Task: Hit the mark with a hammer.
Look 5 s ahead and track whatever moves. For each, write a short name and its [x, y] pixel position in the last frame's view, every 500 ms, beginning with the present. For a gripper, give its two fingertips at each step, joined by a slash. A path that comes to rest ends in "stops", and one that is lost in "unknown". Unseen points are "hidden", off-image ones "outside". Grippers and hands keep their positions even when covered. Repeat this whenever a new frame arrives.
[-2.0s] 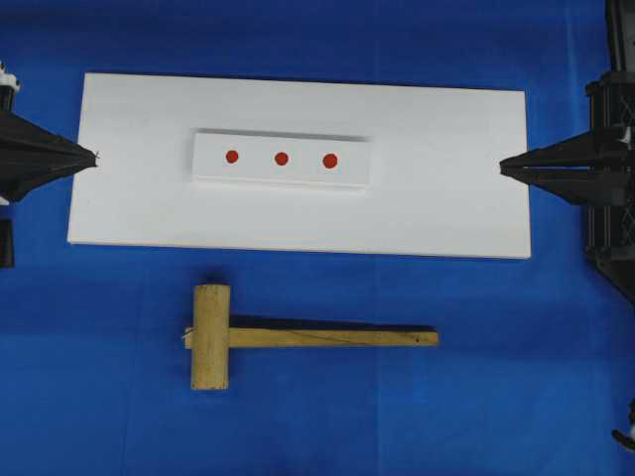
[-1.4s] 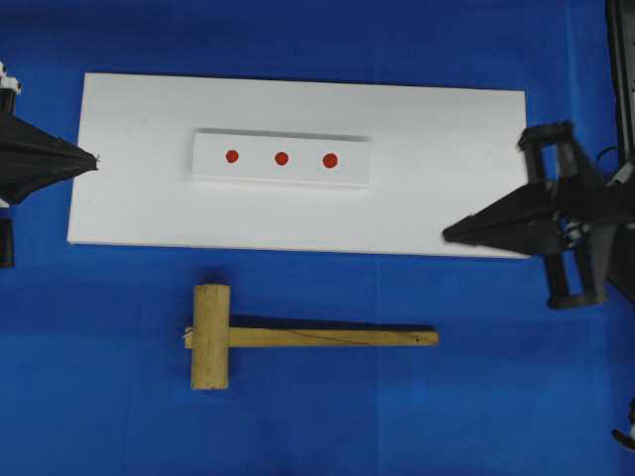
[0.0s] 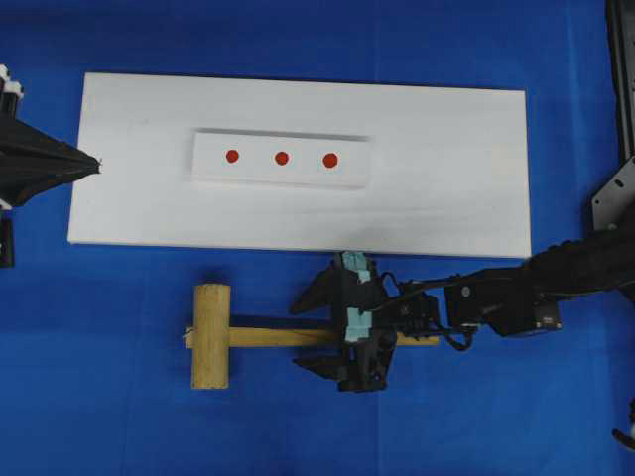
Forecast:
wooden mallet: [311, 337] [310, 337] [307, 323] [309, 306] [311, 217] [315, 177] [312, 159] [307, 144] stops
robot's left gripper: [95, 158]/[95, 164] [95, 159]/[94, 164] [95, 159]/[94, 164] [92, 158]/[91, 163] [92, 158]/[92, 164] [93, 159]/[92, 164] [93, 159]/[92, 165] [93, 159]/[92, 165] [95, 146]/[92, 166] [107, 118]/[94, 200] [188, 125]/[182, 204]
robot's right gripper: [292, 366]/[296, 307] [290, 344]/[290, 334] [282, 339]/[282, 328] [289, 324]/[288, 311] [279, 229]/[280, 217] [290, 179]/[292, 167] [288, 167]/[287, 153] [282, 151]/[281, 140] [283, 149]/[281, 139] stops

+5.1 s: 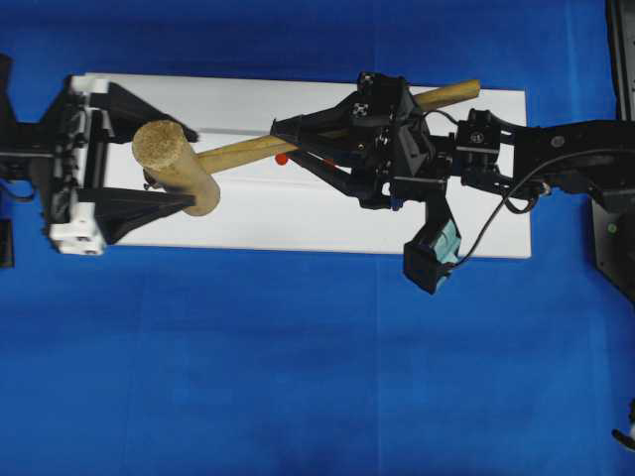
wooden mallet: [307, 140] [306, 139] [304, 139] [302, 140] [297, 148] [296, 160] [296, 171] [303, 166] [317, 161] [331, 156] [337, 155]
robot's left gripper: [203, 125]/[199, 203] [213, 137]/[211, 177] [213, 136]/[212, 176] [212, 138]/[211, 179] [207, 144]/[207, 187] [208, 151]/[207, 196] [208, 158]/[205, 202] [208, 138]/[204, 214] [157, 136]/[152, 206] [82, 133]/[75, 204] [83, 137]/[76, 207]
robot's right gripper: [282, 145]/[281, 135] [283, 143]/[281, 133] [283, 139]/[281, 128] [290, 172]/[285, 94] [299, 194]/[306, 108] [300, 194]/[308, 119] [304, 170]/[304, 162] [304, 168]/[304, 161] [338, 173]/[339, 166] [353, 175]/[354, 168] [341, 130]/[343, 123]

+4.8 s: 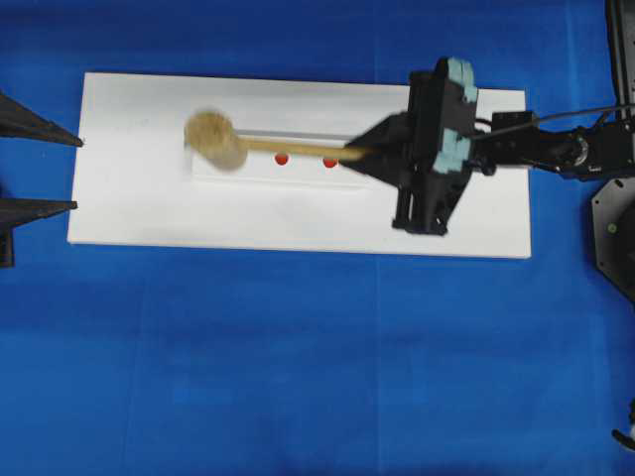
wooden mallet: [339, 154] [335, 157] [331, 159] [341, 150] [380, 140] [389, 168] [409, 169] [429, 171] [437, 175] [436, 154] [373, 165]
robot's right gripper: [343, 158]/[344, 152] [339, 130]/[341, 124] [337, 174]/[340, 169] [336, 155]/[338, 149] [381, 143]/[384, 137] [386, 187]/[388, 182] [414, 153]/[416, 147] [445, 141]/[447, 135] [441, 187]/[444, 182] [438, 162]/[440, 156] [395, 166]/[397, 160]

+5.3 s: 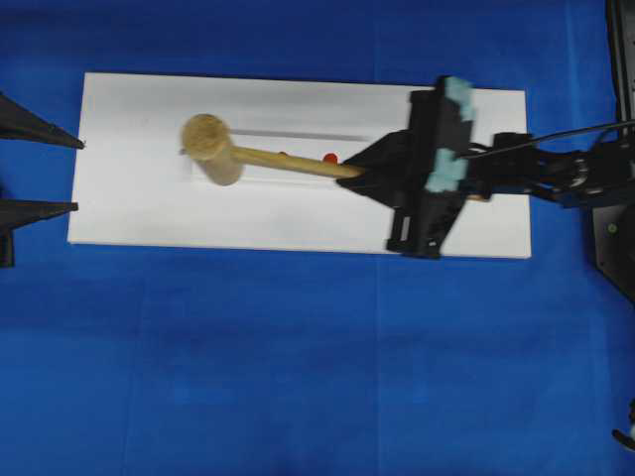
wooden mallet: [336, 172] [318, 178] [303, 183] [301, 184] [300, 188] [301, 187] [301, 187] [300, 188] [303, 180] [303, 188] [303, 197]
robot's left gripper: [84, 139]/[76, 209] [90, 139]/[82, 211] [140, 125]/[137, 210] [200, 130]/[200, 212] [216, 144]/[216, 197] [216, 150]/[216, 192] [217, 152]/[217, 193] [218, 152]/[220, 190] [221, 163]/[226, 176] [218, 181]/[222, 185] [216, 182]/[221, 186]
robot's right gripper: [340, 177]/[342, 170] [314, 184]/[315, 178] [307, 190]/[309, 184] [307, 190]/[308, 183] [306, 197]/[307, 190] [306, 195]/[307, 188] [304, 206]/[308, 178] [299, 214]/[314, 137] [303, 215]/[317, 138] [303, 214]/[316, 142] [307, 197]/[308, 187]

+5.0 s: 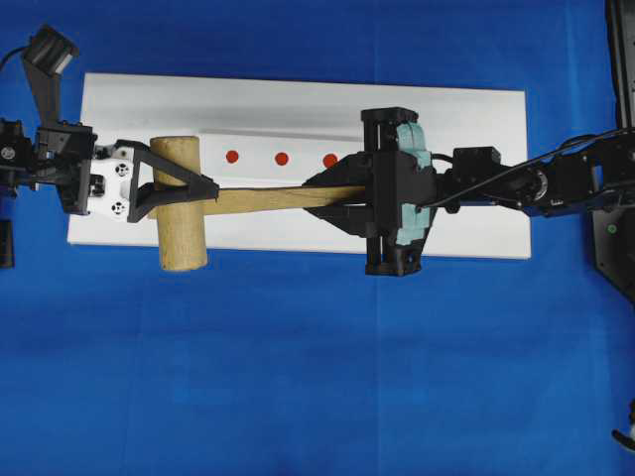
wooden mallet: [303, 197] [307, 194] [319, 192] [336, 205] [325, 298] [315, 332] stops
robot's left gripper: [216, 182]/[221, 186] [212, 178]/[223, 186] [171, 170]/[179, 176] [145, 156]/[152, 164] [133, 119]/[135, 174] [116, 111]/[116, 177] [115, 112]/[116, 178] stops
robot's right gripper: [308, 198]/[309, 187] [308, 198]/[309, 187] [333, 198]/[334, 188] [342, 212]/[343, 202] [336, 308]/[337, 298] [323, 338]/[324, 328] [314, 341]/[315, 332] [310, 343]/[311, 334] [310, 344]/[311, 335] [306, 363]/[314, 304] [308, 355]/[316, 288]

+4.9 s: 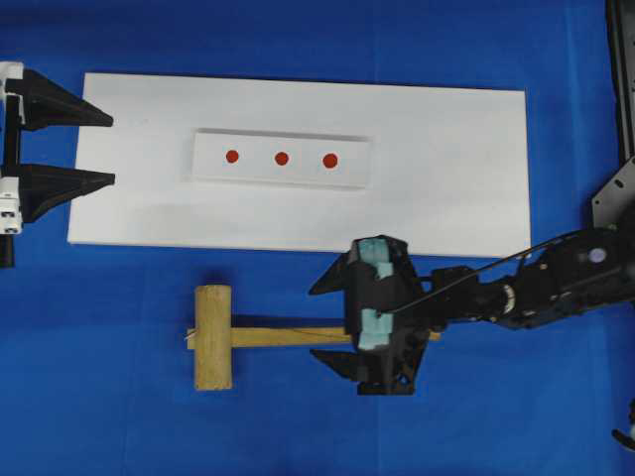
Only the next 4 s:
robot's left gripper: [115, 117]/[116, 181] [113, 117]/[115, 183] [113, 117]/[115, 183] [110, 124]/[108, 197] [78, 130]/[73, 205] [76, 141]/[72, 213] stops
robot's right gripper: [306, 358]/[314, 291] [311, 296]/[324, 231] [336, 208]/[352, 146] [425, 192]/[437, 125] [506, 193]/[516, 128] [516, 204]/[524, 143] stops

